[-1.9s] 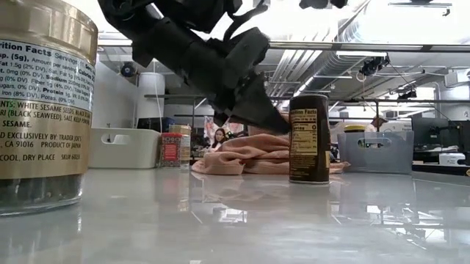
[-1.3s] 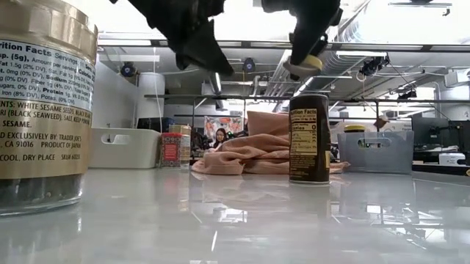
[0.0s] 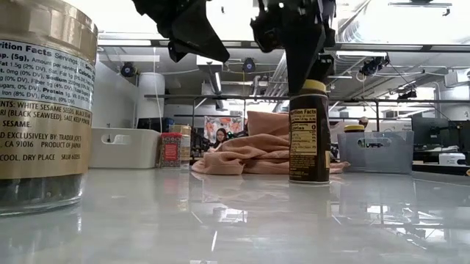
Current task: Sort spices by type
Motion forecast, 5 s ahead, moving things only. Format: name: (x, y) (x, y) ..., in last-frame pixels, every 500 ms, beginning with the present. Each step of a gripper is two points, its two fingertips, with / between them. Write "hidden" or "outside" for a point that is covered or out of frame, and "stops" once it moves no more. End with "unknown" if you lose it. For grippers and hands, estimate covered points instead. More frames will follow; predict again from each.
robot's left gripper: (228, 59)/(228, 59) (226, 62)/(226, 62) (225, 61)/(225, 61) (244, 44)/(244, 44) (280, 77)/(280, 77) (285, 69)/(285, 69) (288, 79)/(288, 79) (283, 84)/(283, 84) (276, 93)/(276, 93) (289, 83)/(289, 83) (298, 77)/(298, 77)
robot's right gripper: (294, 93)/(303, 105) (295, 102)/(305, 111) (289, 101)/(303, 112) (290, 100)/(303, 111) (290, 100)/(303, 111) (290, 99)/(303, 111) (291, 109)/(303, 119) (283, 109)/(294, 121) (285, 107)/(289, 119) stops

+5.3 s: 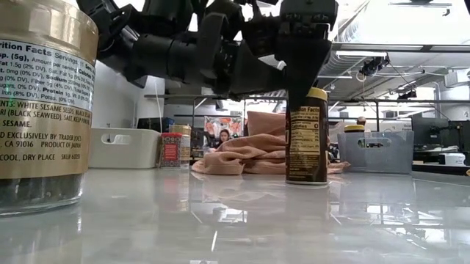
dark brown seasoning can: (306, 140) (307, 140) (306, 140) (339, 139) (355, 139) (349, 139) (353, 140) (355, 141) stops
yellow plastic lid: (308, 94) (307, 97) (305, 97) (299, 89) (306, 68) (324, 43) (331, 63) (342, 80) (351, 90) (351, 94) (351, 97)
robot's left gripper: (294, 94)/(294, 94) (292, 101)/(292, 101) (292, 103)/(292, 103) (278, 138)/(278, 138) (282, 127)/(282, 127) (276, 115)/(276, 115) (275, 30)/(275, 30) (276, 10)/(276, 10) (276, 14)/(276, 14) (276, 15)/(276, 15) (276, 23)/(276, 23)
robot's right gripper: (289, 108)/(289, 120) (295, 109)/(294, 120) (302, 109)/(297, 119) (294, 87)/(289, 97) (297, 87)/(292, 97) (324, 44)/(318, 59) (327, 47)/(331, 69) (328, 88)/(343, 103) (334, 93)/(350, 110) (332, 108)/(348, 123) (338, 111)/(350, 124)

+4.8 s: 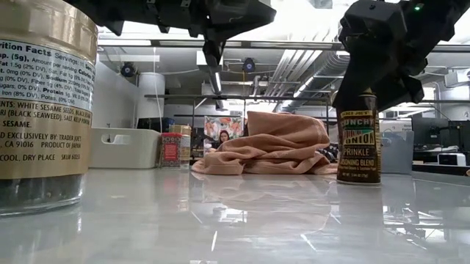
dark brown seasoning can: (358, 140) (359, 140) (360, 140) (332, 140) (305, 140) (277, 139) (277, 139) (278, 139) (280, 139) (291, 138) (292, 138)
yellow plastic lid: (351, 96) (350, 97) (349, 98) (322, 97) (296, 95) (269, 94) (271, 94) (272, 93) (275, 93) (288, 90) (288, 89)
robot's left gripper: (276, 17)/(276, 17) (276, 25)/(276, 25) (272, 16)/(272, 16) (218, 31)/(218, 31) (234, 35)/(234, 35) (245, 92)/(245, 92) (244, 109)/(244, 109) (255, 113)/(255, 113) (258, 112)/(258, 112) (263, 104)/(263, 104) (259, 101)/(259, 101)
robot's right gripper: (336, 109)/(350, 124) (340, 112)/(350, 124) (338, 114)/(345, 123) (283, 111)/(291, 123) (258, 113)/(264, 123) (262, 115)/(267, 126) (263, 116)/(268, 126) (263, 116)/(268, 126) (261, 114)/(267, 125) (272, 121)/(274, 133) (274, 121)/(275, 133)

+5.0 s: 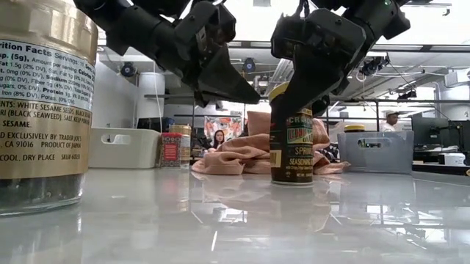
robot's left gripper: (259, 101)/(259, 101) (248, 98)/(248, 98) (248, 98)/(248, 98) (243, 105)/(243, 105) (236, 100)/(236, 100) (228, 93)/(228, 93) (227, 93)/(227, 93) (227, 50)/(227, 50) (214, 4)/(214, 4) outside outside
robot's right gripper: (274, 121)/(275, 133) (273, 120)/(277, 134) (275, 119)/(277, 134) (280, 115)/(277, 136) (293, 110)/(282, 137) (286, 85)/(276, 110) (287, 40)/(278, 80) (296, 38)/(296, 87) (292, 34)/(292, 65) (331, 31)/(331, 32) (338, 16)/(338, 16)

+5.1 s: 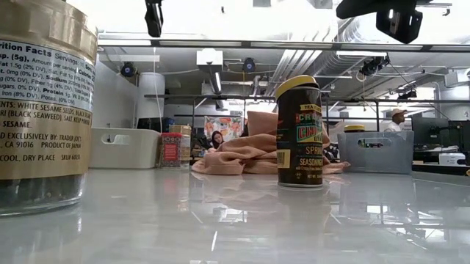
dark brown seasoning can: (300, 137) (300, 137) (300, 137) (300, 137) (300, 137) (300, 137) (303, 136) (299, 137) (300, 136) (294, 137) (287, 135)
yellow plastic lid: (297, 86) (297, 86) (297, 86) (297, 86) (297, 86) (297, 86) (301, 87) (298, 90) (302, 89) (294, 90) (283, 88)
robot's left gripper: outside outside outside (242, 12)/(242, 12) (255, 30)/(255, 30) (254, 35)/(254, 35) (251, 43)/(251, 43) (252, 46)/(252, 46) (251, 42)/(251, 42) outside outside
robot's right gripper: (337, 16)/(337, 17) (339, 18)/(339, 18) (348, 10)/(348, 10) (307, 33)/(307, 33) (294, 70)/(294, 70) (296, 80)/(296, 80) (303, 83)/(303, 83) (305, 112)/(305, 112) (304, 88)/(304, 88) (286, 68)/(286, 68) (268, 104)/(268, 104)

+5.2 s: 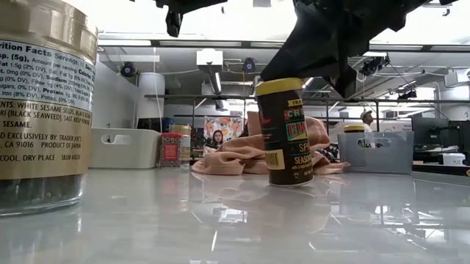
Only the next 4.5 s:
robot's right gripper: (268, 106)/(268, 106) (269, 95)/(269, 95) (281, 81)/(281, 81) (285, 6)/(286, 13) (382, 26)/(365, 76) (316, 123)/(320, 139) (277, 136)/(295, 145) (342, 84)/(330, 107) (283, 40)/(274, 69) (283, 77)/(274, 97)

